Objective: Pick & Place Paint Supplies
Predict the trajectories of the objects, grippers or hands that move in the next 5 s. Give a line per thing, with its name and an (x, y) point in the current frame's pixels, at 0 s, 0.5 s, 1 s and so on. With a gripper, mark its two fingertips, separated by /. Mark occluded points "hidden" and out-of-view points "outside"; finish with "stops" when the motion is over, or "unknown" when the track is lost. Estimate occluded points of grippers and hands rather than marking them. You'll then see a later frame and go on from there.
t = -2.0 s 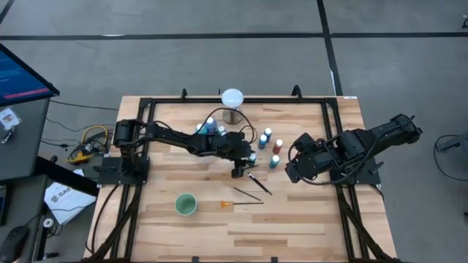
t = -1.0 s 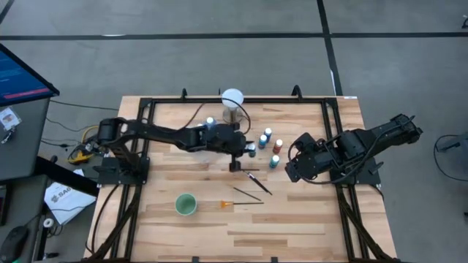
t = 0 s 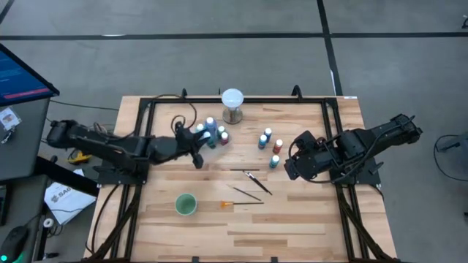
robot's left gripper: (209, 136)/(209, 136) (217, 140)/(217, 140) (219, 138)/(219, 138) (222, 141)/(222, 141) (219, 140)/(219, 140) (218, 138)/(218, 138) (218, 137)/(219, 138) (221, 138)/(225, 143) (223, 133)/(227, 143) (240, 131)/(243, 143) (258, 138)/(260, 150)

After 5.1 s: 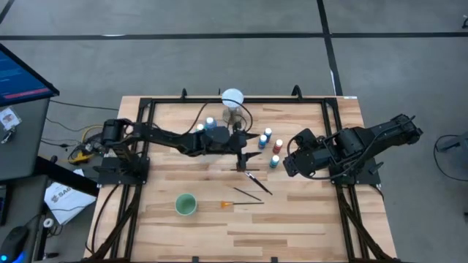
blue paint bottle: (263, 142) (263, 142) (263, 142) (263, 142) (263, 142) (263, 142) (263, 144) (263, 145) (261, 144) (260, 141) (251, 142)
robot's left gripper: (259, 140)/(261, 152) (265, 138)/(268, 149) (264, 138)/(266, 148) (263, 137)/(265, 146) (263, 137)/(265, 143) (264, 139)/(264, 141) (265, 142)/(265, 142) (265, 144)/(265, 144) (263, 142)/(263, 142) (261, 138)/(261, 138) (253, 139)/(253, 139)
robot's right gripper: (286, 158)/(295, 152) (285, 158)/(294, 152) (286, 158)/(295, 152) (286, 158)/(295, 152) (286, 158)/(295, 152) (286, 158)/(295, 152) (286, 158)/(295, 152) (286, 158)/(295, 152) (286, 158)/(295, 152) (295, 137)/(301, 129) (341, 109)/(342, 104)

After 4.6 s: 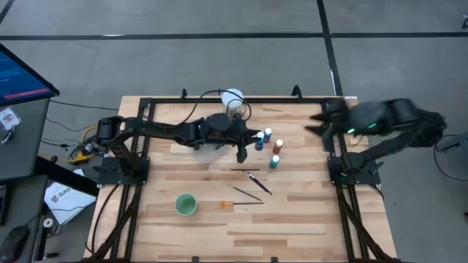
blue paint bottle: (260, 141) (249, 142) (215, 147) (204, 143) (204, 144) (205, 145) (207, 144) stops
robot's left gripper: (260, 138)/(260, 138) (249, 139)/(249, 139) (215, 142)/(215, 142) (203, 140)/(203, 140) (205, 142)/(205, 142) (205, 141)/(205, 141) (203, 142)/(203, 142) (209, 144)/(209, 144) (212, 142)/(212, 142) stops
robot's right gripper: (304, 127)/(309, 118) (342, 110)/(342, 106) (327, 121)/(328, 118) (323, 123)/(323, 121) (316, 139)/(315, 137) (298, 150)/(298, 149) stops

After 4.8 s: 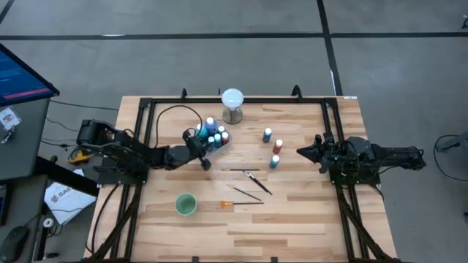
robot's left gripper: (213, 142)/(213, 142) (213, 141)/(214, 143) (213, 142)/(216, 145) (214, 139)/(217, 146) (216, 135)/(219, 143) (232, 127)/(236, 139) (261, 125)/(264, 136) (268, 125)/(271, 135) (271, 130)/(275, 139) (269, 129)/(273, 138) (268, 131)/(271, 139)

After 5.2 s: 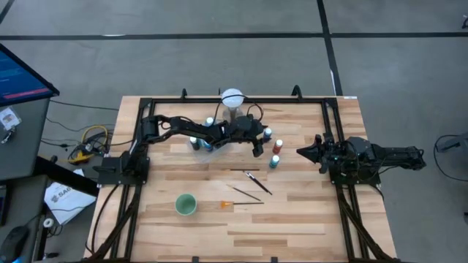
dark blue paint bottle: (267, 135) (267, 136) (269, 135) (270, 135) (242, 145) (205, 147) (195, 147) (197, 147) (198, 145) (199, 145) (201, 148)
robot's left gripper: (268, 131)/(270, 138) (269, 133)/(269, 134) (270, 135)/(270, 135) (273, 132)/(273, 132) (242, 144)/(242, 144) (202, 147)/(202, 147) (193, 142)/(193, 142) (197, 144)/(197, 144) (198, 144)/(198, 144) (202, 144)/(202, 144) (203, 147)/(203, 147)

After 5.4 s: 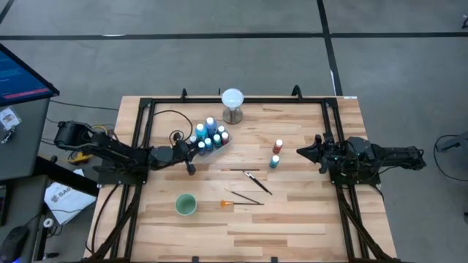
robot's left gripper: (203, 147)/(203, 147) (202, 147)/(202, 147) (201, 147)/(201, 147) (199, 142)/(200, 144) (201, 145)/(203, 149) (204, 146)/(206, 151) (208, 142)/(211, 148) (214, 134)/(217, 141) (172, 124)/(172, 124) (158, 135)/(158, 135) (173, 147)/(173, 147)
robot's right gripper: (297, 151)/(297, 151) (297, 151)/(297, 151) (297, 151)/(297, 151) (297, 151)/(297, 151) (297, 151)/(297, 151) (297, 151)/(297, 151) (297, 151)/(297, 151) (297, 151)/(297, 151) (297, 151)/(297, 150) (298, 142)/(298, 142) (305, 127)/(305, 125)

